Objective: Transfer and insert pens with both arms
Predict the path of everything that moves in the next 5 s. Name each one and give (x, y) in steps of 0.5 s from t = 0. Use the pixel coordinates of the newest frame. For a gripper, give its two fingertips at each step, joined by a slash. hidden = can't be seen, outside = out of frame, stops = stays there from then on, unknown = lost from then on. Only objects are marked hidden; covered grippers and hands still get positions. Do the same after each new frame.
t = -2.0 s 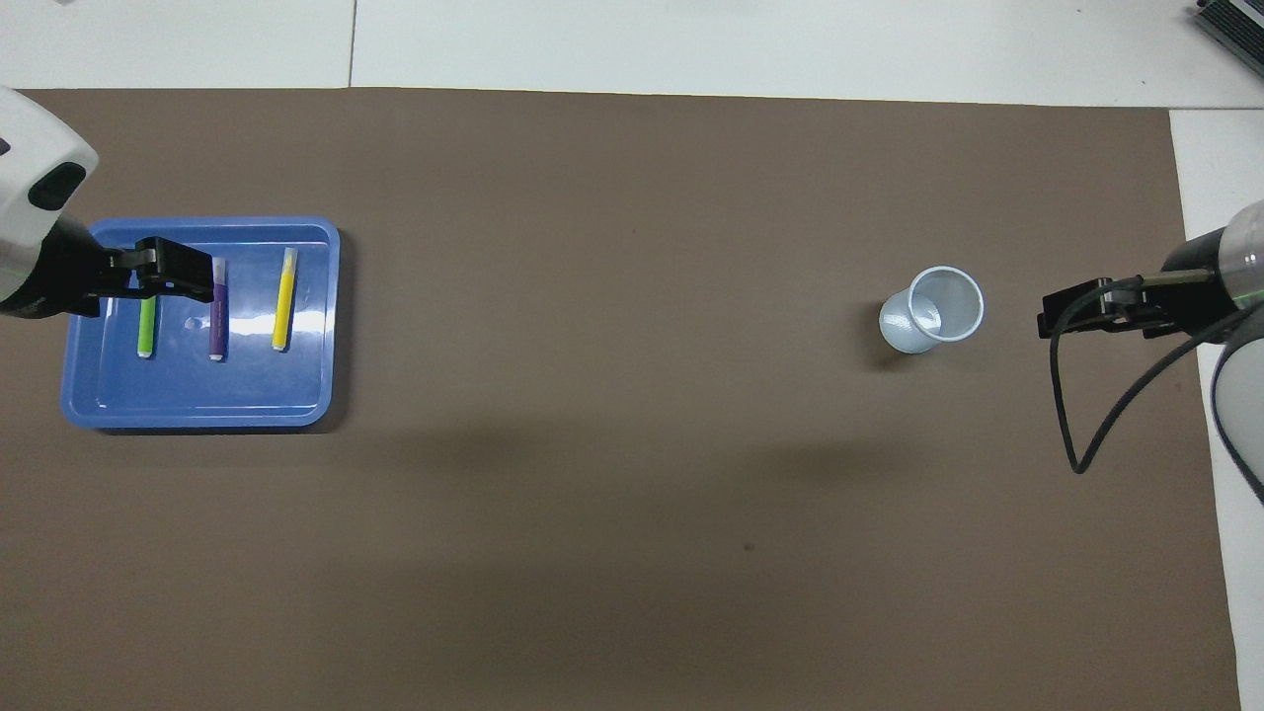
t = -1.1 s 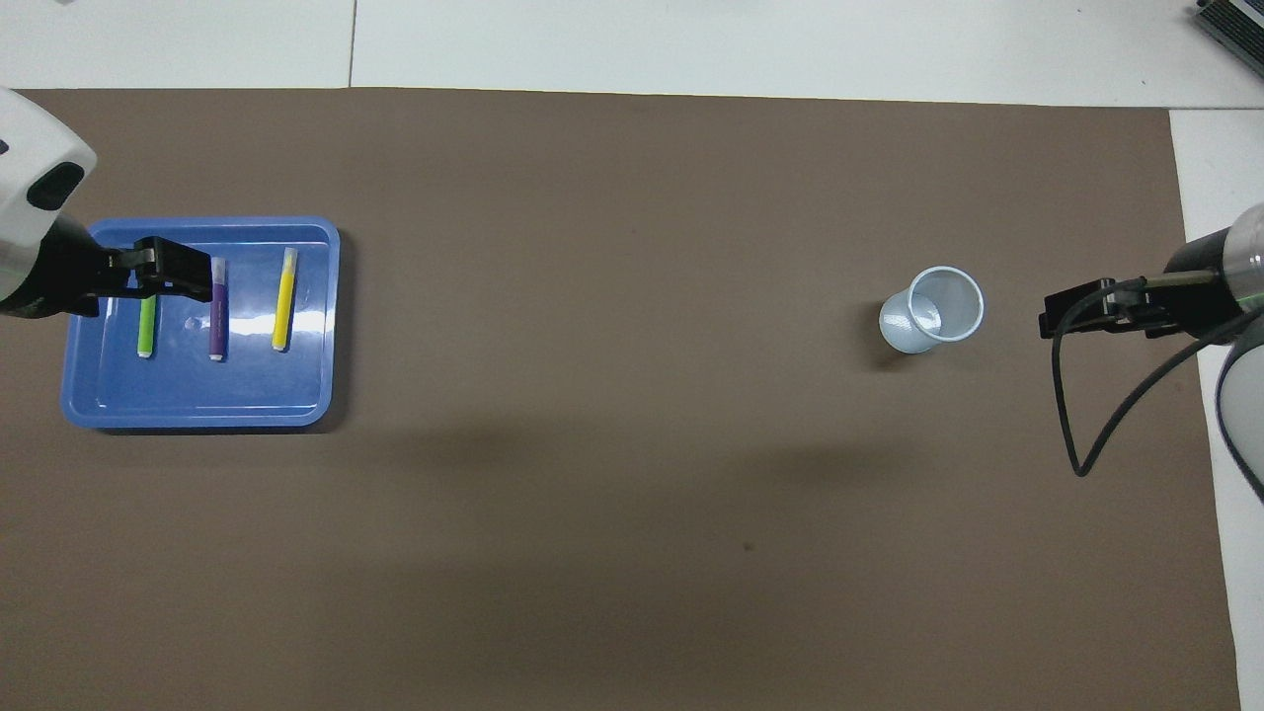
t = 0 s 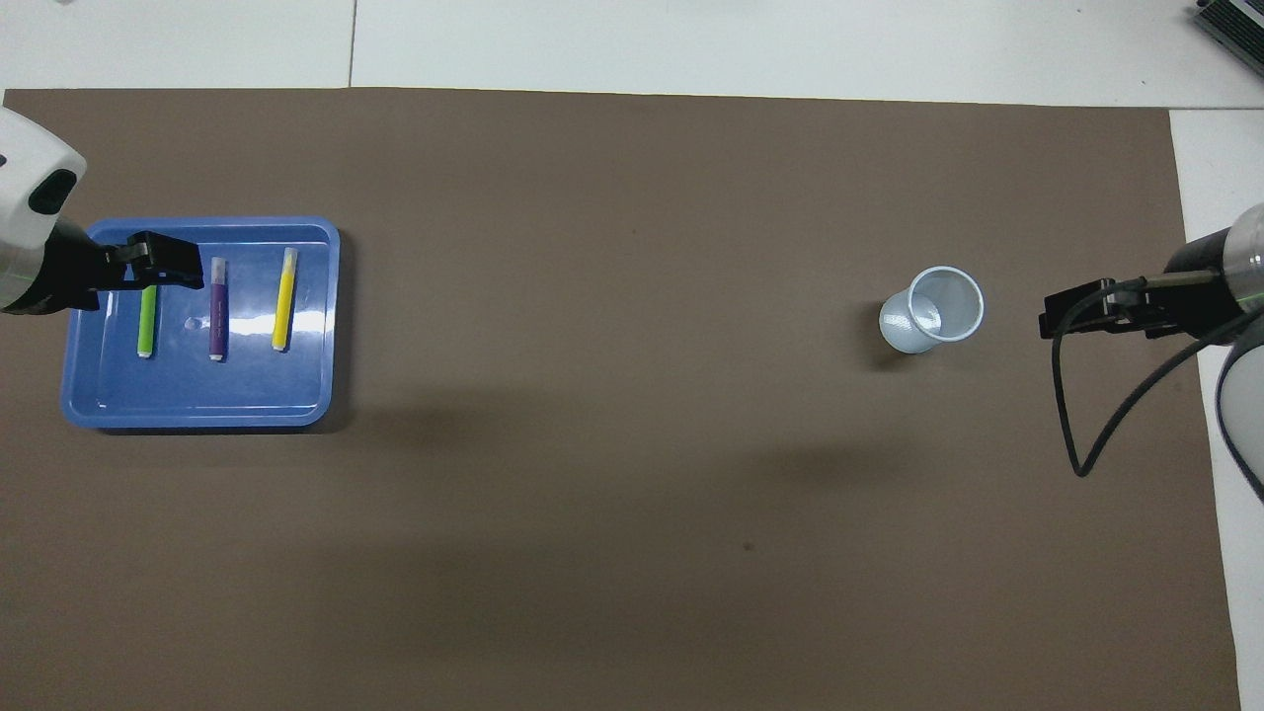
yellow pen: (284, 298) (284, 298) (284, 298) (284, 298) (284, 298) (284, 298) (286, 298) (280, 296) (264, 286) (254, 279) (334, 286)
robot's left gripper: (191, 275)/(95, 295) (230, 263)/(150, 283) (281, 269)/(210, 285) (303, 291)/(236, 299) (302, 295)/(242, 302) (307, 297)/(253, 302) (301, 300)/(268, 303) (291, 301)/(278, 302) (269, 287)/(256, 289) (256, 273)/(243, 278) (332, 273)/(319, 283)
robot's right gripper: (1143, 328)/(1047, 327) (1143, 328)/(1047, 327) (1143, 328)/(1047, 327) (1143, 328)/(1047, 327) (1153, 326)/(1056, 325) (1165, 315)/(1072, 335) (1156, 319)/(1060, 332) (1158, 318)/(1062, 333) (1154, 324)/(1059, 337) (1123, 334)/(1033, 346) (1023, 335)/(951, 313)

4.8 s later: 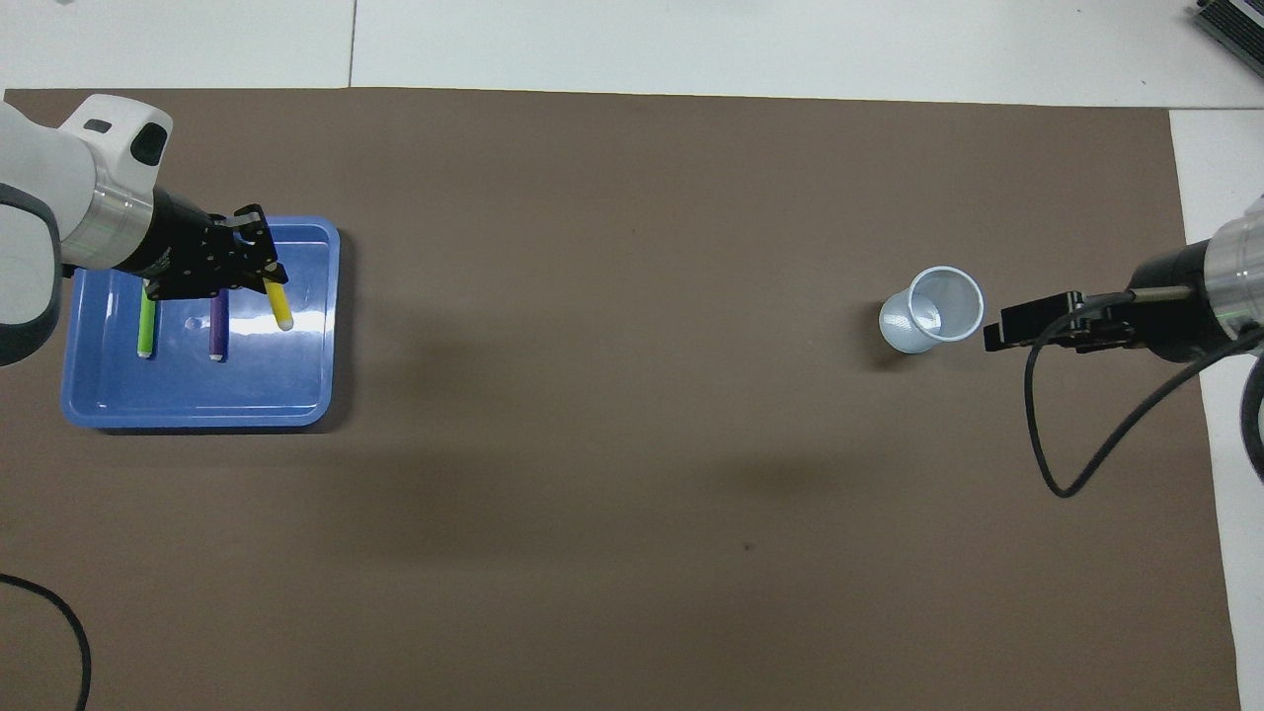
yellow pen: (269, 282) (423, 291) (548, 291) (645, 280) (727, 293) (764, 313) (772, 316) (769, 309) stops
robot's left gripper: (284, 272)/(271, 280) (442, 292)/(431, 304) (560, 272)/(556, 289) (661, 261)/(666, 279) (707, 276)/(712, 293) (761, 313)/(766, 330) (758, 302)/(763, 320) (753, 293)/(759, 310) (752, 289)/(757, 307) (753, 290)/(759, 307) (740, 272)/(762, 339)
robot's right gripper: (1071, 342)/(990, 338) (938, 323)/(873, 280) (884, 328)/(828, 267) (851, 327)/(795, 265) (827, 328)/(766, 272) (826, 312)/(768, 262) (817, 312)/(769, 275) (806, 309)/(774, 285) (801, 306)/(777, 288) (794, 301)/(781, 292) (808, 298)/(795, 290)

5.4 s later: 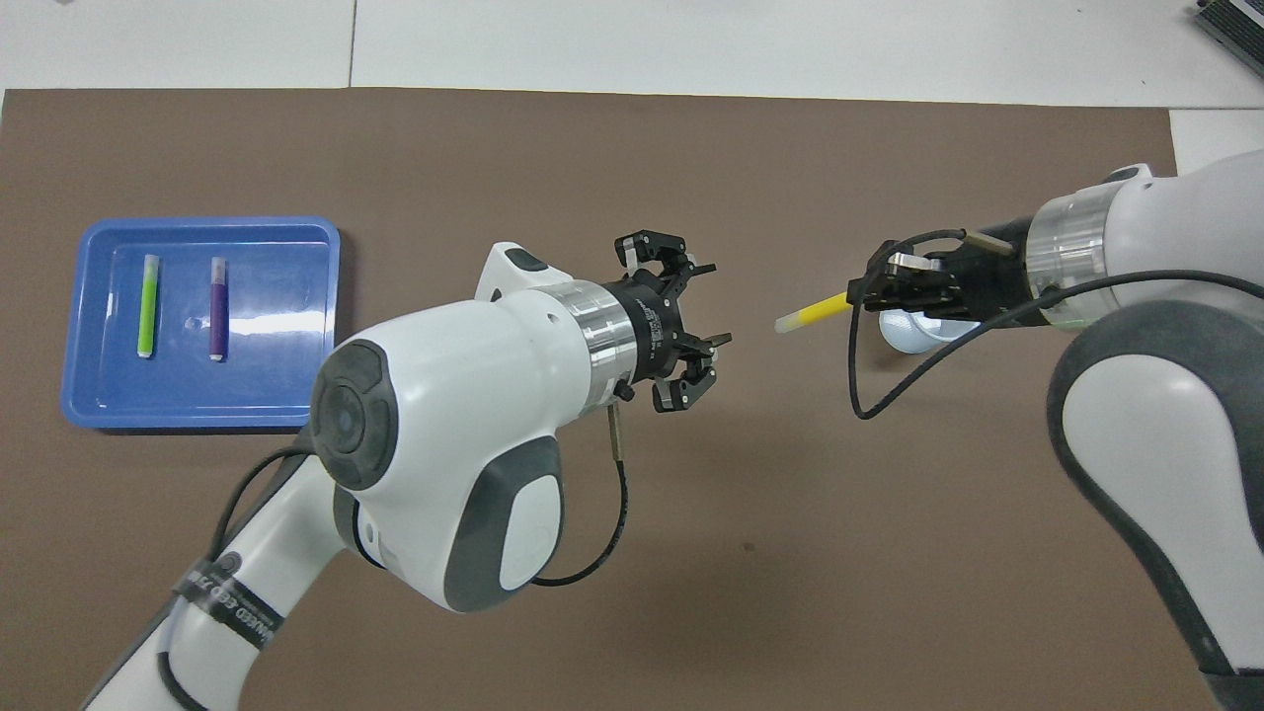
yellow pen: (822, 308) (970, 312) (983, 302) (966, 296) (954, 295) stops
robot's left gripper: (687, 269)/(698, 329) (574, 296)/(559, 357) (401, 294)/(364, 337) (241, 307)/(194, 326) (176, 273)/(123, 284) (193, 255)/(145, 261) (202, 287)/(159, 291) (211, 291)/(169, 294) (221, 273)/(180, 278) (229, 287)/(193, 291) (227, 292)/(215, 294)
robot's right gripper: (886, 299)/(872, 294) (1007, 301)/(991, 300) (1012, 287)/(996, 288) (999, 278)/(984, 279) (1024, 273)/(954, 278) (1125, 275)/(1035, 280) (1114, 290)/(1022, 300) (1115, 299)/(1023, 309) stops

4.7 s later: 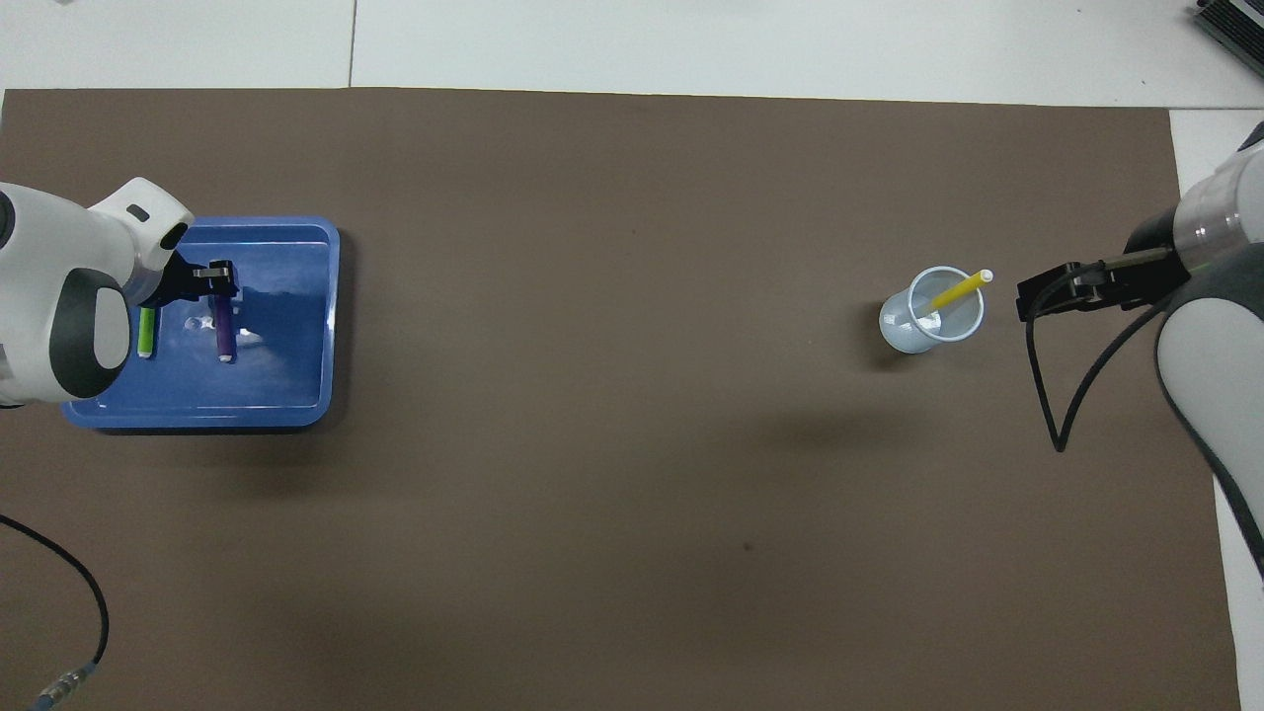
purple pen: (221, 310) (221, 312) (206, 293) (323, 272) (431, 277) (544, 283) (666, 284) (787, 284) (806, 275) (787, 257) (786, 257)
robot's left gripper: (235, 293)/(200, 297) (224, 293)/(212, 295) (211, 265)/(199, 270) (308, 246)/(301, 257) (448, 270)/(445, 284) (559, 274)/(561, 289) (681, 271)/(685, 286) (761, 282)/(766, 297) (768, 271)/(774, 287) (753, 253)/(759, 268) (755, 255)/(761, 270)
robot's right gripper: (1118, 301)/(1026, 311) (1120, 302)/(1028, 311) (1117, 307)/(1025, 316) (1103, 322)/(1014, 329) (1058, 328)/(984, 324) (963, 292)/(904, 279) (870, 260)/(814, 242) (843, 256)/(786, 237) (826, 258)/(787, 246) (824, 261)/(799, 253) (822, 259)/(801, 253)

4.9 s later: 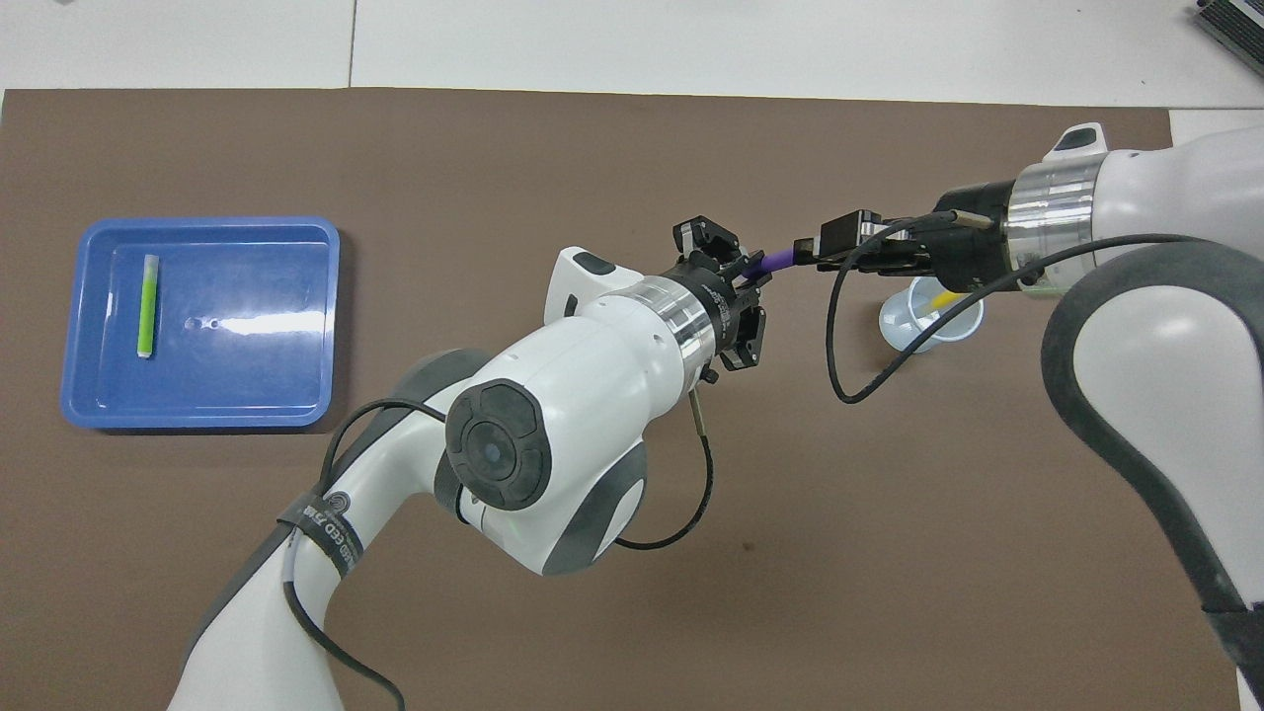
purple pen: (786, 257) (788, 261) (787, 263) (829, 262) (944, 269) (985, 287) (954, 294) stops
robot's left gripper: (755, 255)/(761, 270) (758, 257)/(764, 273) (759, 256)/(765, 272) (732, 239)/(754, 298) (597, 160)/(644, 243) (525, 122)/(577, 204) (430, 93)/(470, 182) (359, 115)/(375, 206) (311, 187)/(275, 261) (264, 240)/(199, 284) (199, 274)/(121, 286)
robot's right gripper: (821, 260)/(800, 253) (819, 257)/(804, 252) (817, 256)/(805, 252) (882, 240)/(867, 239) (1008, 249)/(992, 251) (1007, 283)/(992, 286) (979, 281)/(965, 283) (1041, 274)/(971, 282) (1147, 286)/(1057, 301) (1143, 293)/(1052, 305) (1137, 299)/(1047, 312)

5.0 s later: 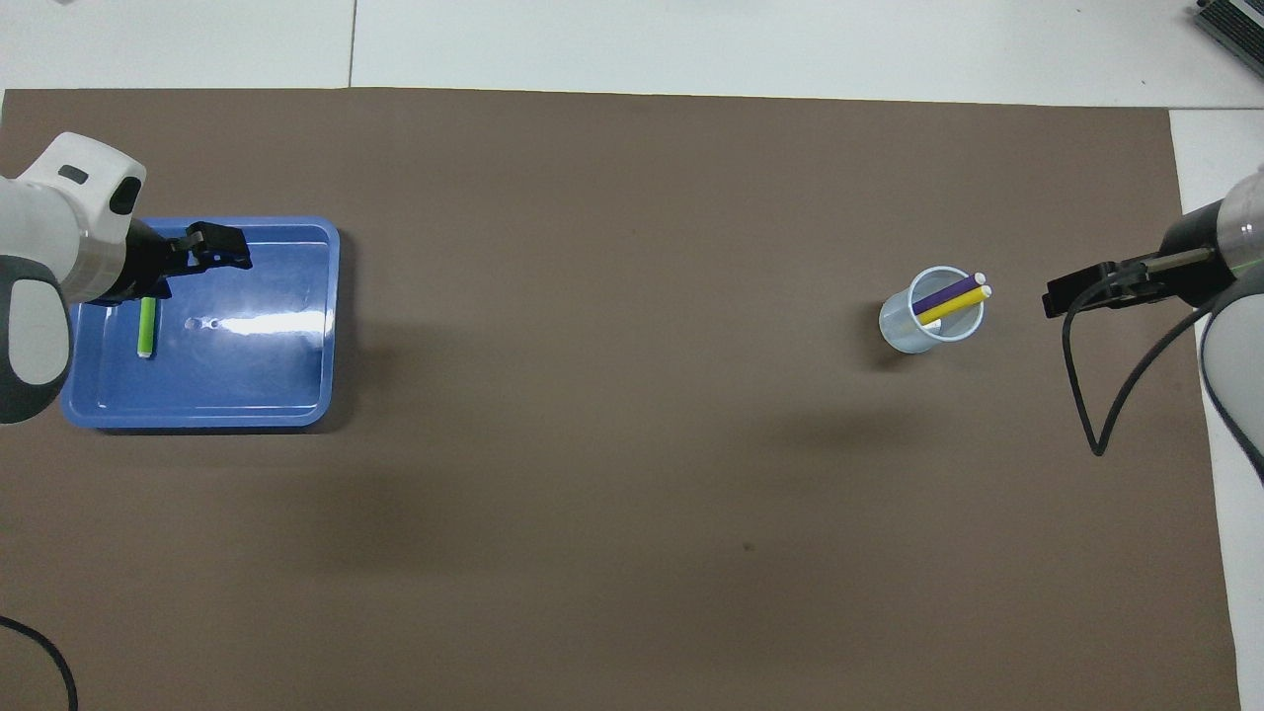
green pen: (148, 306) (148, 306) (148, 306) (148, 306) (150, 303) (152, 297) (154, 287) (168, 277) (204, 256) (285, 231) (395, 218)
robot's left gripper: (200, 273)/(122, 286) (196, 290)/(124, 288) (172, 290)/(100, 285) (185, 293)/(116, 288) (184, 293)/(129, 288) (164, 291)/(147, 290) (167, 269)/(149, 268) (179, 264)/(162, 265) (209, 242)/(195, 249) (289, 205)/(279, 221) (399, 201)/(391, 220)

